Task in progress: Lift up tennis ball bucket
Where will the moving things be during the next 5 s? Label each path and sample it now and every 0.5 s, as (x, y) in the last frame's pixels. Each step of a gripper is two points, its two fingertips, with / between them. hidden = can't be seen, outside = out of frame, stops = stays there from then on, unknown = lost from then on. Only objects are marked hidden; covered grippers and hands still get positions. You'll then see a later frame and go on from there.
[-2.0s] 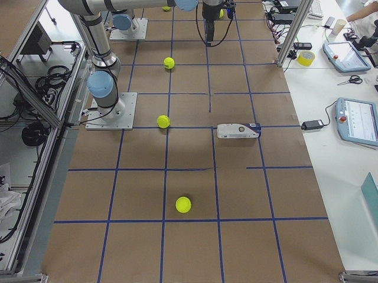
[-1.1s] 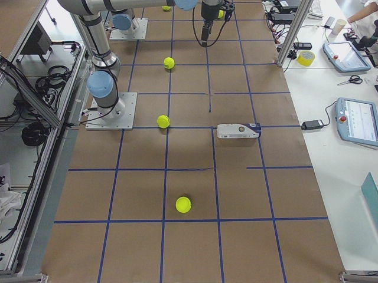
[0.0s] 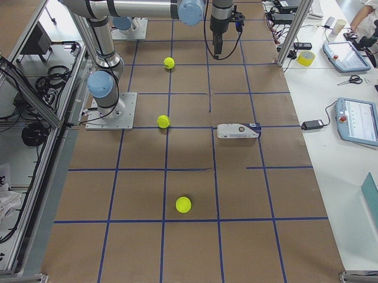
white and blue tennis ball can: (239, 131) (239, 131) (239, 131) (239, 131) (239, 131) (239, 131) (239, 131) (239, 131) (240, 122) (241, 112) (240, 95)
robot's right gripper: (215, 46)/(217, 59) (230, 71)/(231, 85) (242, 107)/(242, 121) (244, 121)/(245, 135) (240, 124)/(241, 138) (238, 126)/(240, 139) (238, 126)/(239, 140) (238, 128)/(239, 140) (238, 130)/(239, 138) (240, 119)/(242, 127) (238, 94)/(242, 101)

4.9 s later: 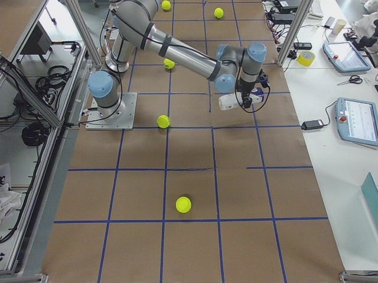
white and blue tennis ball can: (241, 99) (237, 79) (232, 60) (227, 55) (221, 50) (216, 47) (213, 46) (212, 48) stops
robot's right gripper: (239, 99)/(242, 107) (233, 79)/(240, 85) (228, 62)/(237, 65) (222, 52)/(232, 53) (215, 50)/(225, 49) (211, 48)/(220, 46) (207, 48)/(217, 46) (205, 51)/(215, 50) (204, 52)/(215, 50) (203, 51)/(216, 49) (204, 47)/(217, 45)

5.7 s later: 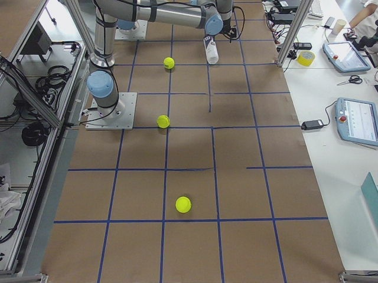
white and blue tennis ball can: (211, 50) (211, 50) (211, 50) (211, 50) (211, 50) (211, 50) (211, 50) (212, 49) (214, 46) (217, 43) (219, 37)
robot's left gripper: outside (198, 1)/(199, 4) (202, 15)/(204, 17) (206, 24)/(207, 25) (208, 30)/(209, 30) (207, 34)/(209, 34) (207, 37)/(209, 37) (207, 40)/(208, 39) (209, 39)/(209, 39) (216, 31)/(216, 31) (219, 24)/(219, 24)
robot's right gripper: (214, 40)/(228, 41) (212, 35)/(228, 40) (211, 30)/(222, 40) (207, 32)/(214, 43) (206, 32)/(212, 43) stops

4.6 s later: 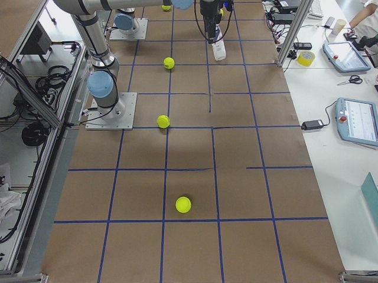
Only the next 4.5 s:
white and blue tennis ball can: (217, 42) (220, 35) (222, 32) (223, 30) (222, 31) stops
robot's left gripper: (216, 29)/(216, 29) (220, 23)/(220, 23) (221, 22)/(221, 22) (221, 22)/(221, 22) (219, 26)/(219, 26) (218, 23)/(218, 26) (218, 14)/(218, 21) (217, 1)/(217, 9) outside outside

